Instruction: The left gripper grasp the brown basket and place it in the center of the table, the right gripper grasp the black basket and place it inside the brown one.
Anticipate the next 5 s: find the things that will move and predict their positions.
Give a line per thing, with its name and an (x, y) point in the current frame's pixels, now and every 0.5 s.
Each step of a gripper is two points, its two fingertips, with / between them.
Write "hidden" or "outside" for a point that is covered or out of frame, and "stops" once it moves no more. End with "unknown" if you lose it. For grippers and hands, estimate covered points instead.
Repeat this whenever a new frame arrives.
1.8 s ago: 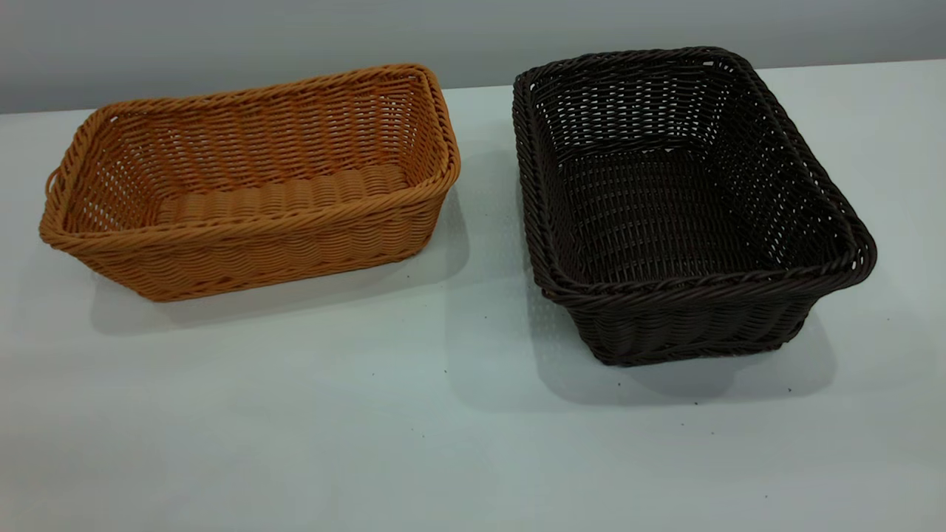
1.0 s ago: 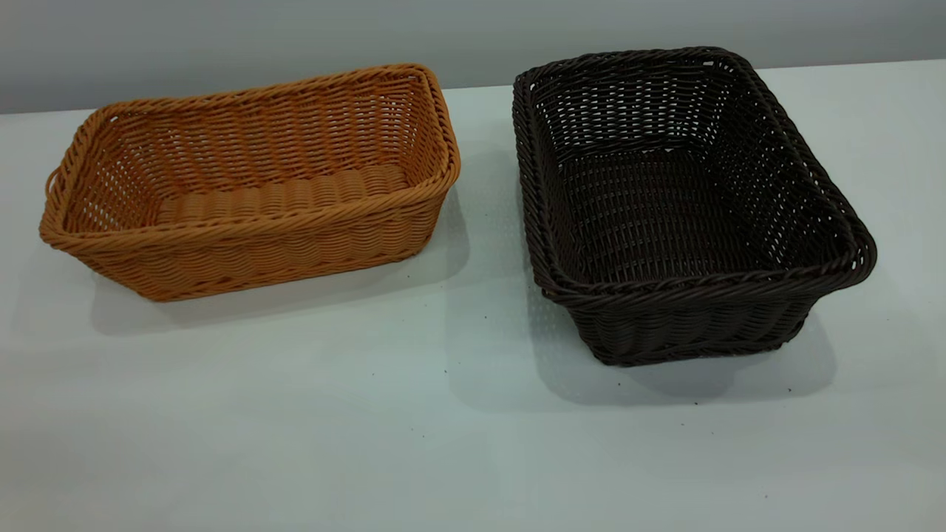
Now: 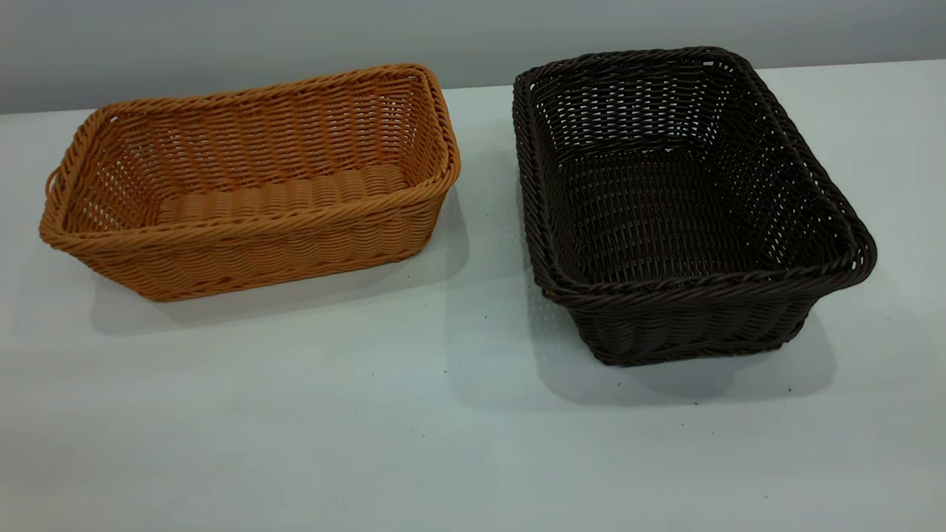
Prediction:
robot's right gripper: outside outside outside outside outside outside outside (696, 87)/(735, 191) (637, 245)/(679, 333) (650, 296)/(691, 378) (634, 261)/(672, 340)

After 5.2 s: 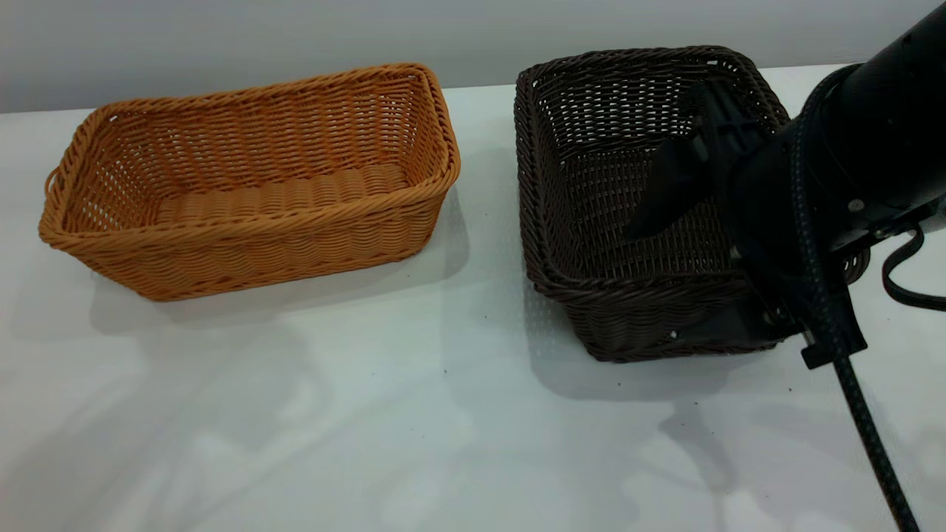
brown wicker basket: (257, 182) (257, 182) (257, 182) (257, 182) (257, 182) (253, 184) (248, 187) (242, 190) (264, 205) (303, 226) (398, 253)
black wicker basket: (678, 202) (678, 202) (678, 202) (681, 198) (680, 194) (676, 192) (671, 189) (667, 187) (702, 117) (743, 30) (718, 7)
robot's left gripper: outside outside outside outside (199, 126)/(227, 169) (226, 171)/(244, 217) (244, 218)/(259, 263) (263, 263)/(270, 284) (255, 286)/(258, 296) (328, 286)/(328, 295) (425, 338)/(424, 349)
robot's right gripper: (641, 249)/(674, 327) (673, 247)/(696, 324) (646, 284)/(672, 353) (657, 298)/(669, 332) (653, 293)/(667, 327) (646, 295)/(663, 329) (637, 298)/(656, 332) (643, 294)/(662, 327) (685, 253)/(705, 285) (755, 108)/(774, 143) (771, 38)/(792, 71)

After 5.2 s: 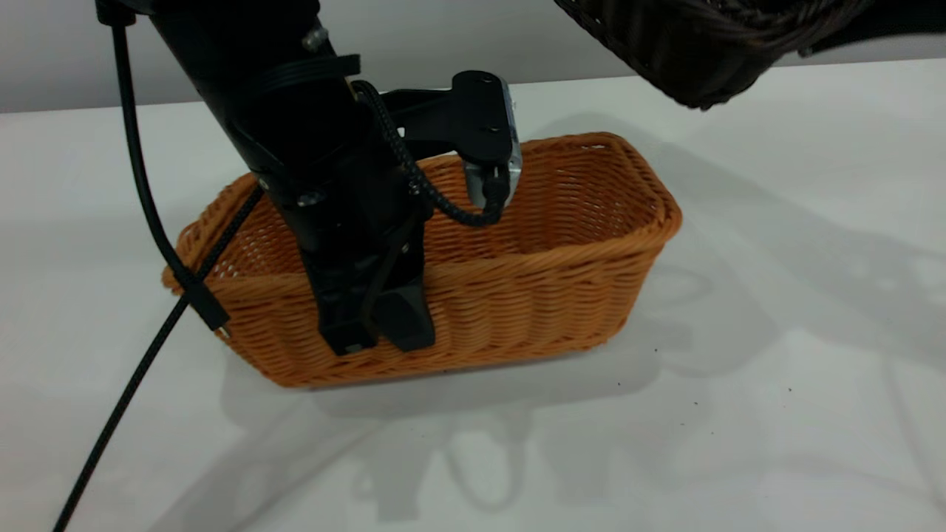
brown wicker basket: (429, 262) (420, 274) (428, 282) (433, 285) (433, 285) (433, 285) (433, 285) (433, 287) stops
black wicker basket: (709, 0) (709, 0) (705, 0) (699, 0) (623, 0) (464, 58) (377, 114) (384, 148) (400, 187) (415, 225) (424, 241)
robot's left gripper: (423, 338)/(422, 349) (413, 371)/(412, 383) (430, 369)/(429, 402) (501, 261)/(503, 331) outside outside outside outside outside outside outside
robot's right gripper: (770, 11)/(793, 42) outside/(804, 1) outside/(807, 7) outside/(812, 14) outside (644, 79)/(674, 98) (607, 145)/(634, 158) (601, 187)/(627, 197) (608, 230)/(633, 238) (609, 241)/(634, 247) (598, 239)/(634, 249)

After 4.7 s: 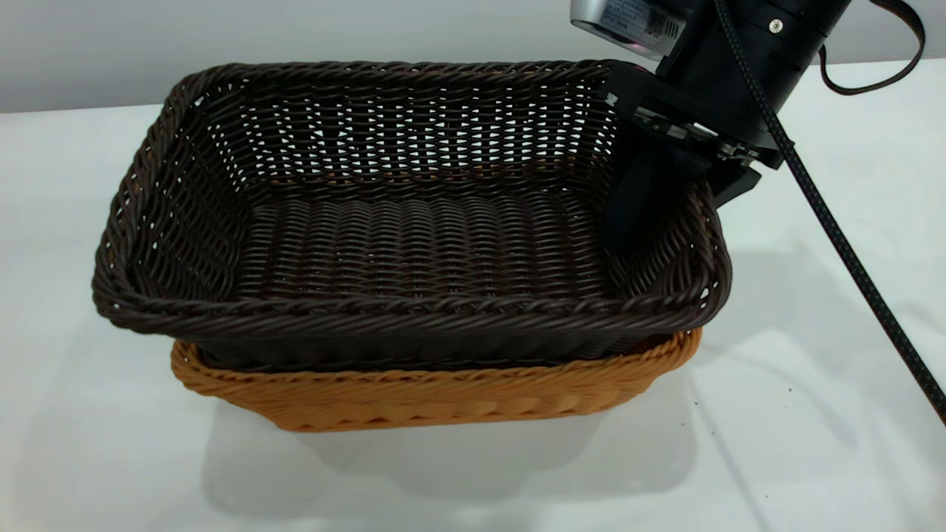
black wicker basket: (415, 225) (428, 250) stops
robot's right gripper: (609, 240)/(633, 246) (590, 236)/(642, 252) (589, 189)/(645, 204) (638, 187)/(693, 188) (594, 59)/(652, 71) outside outside outside stops

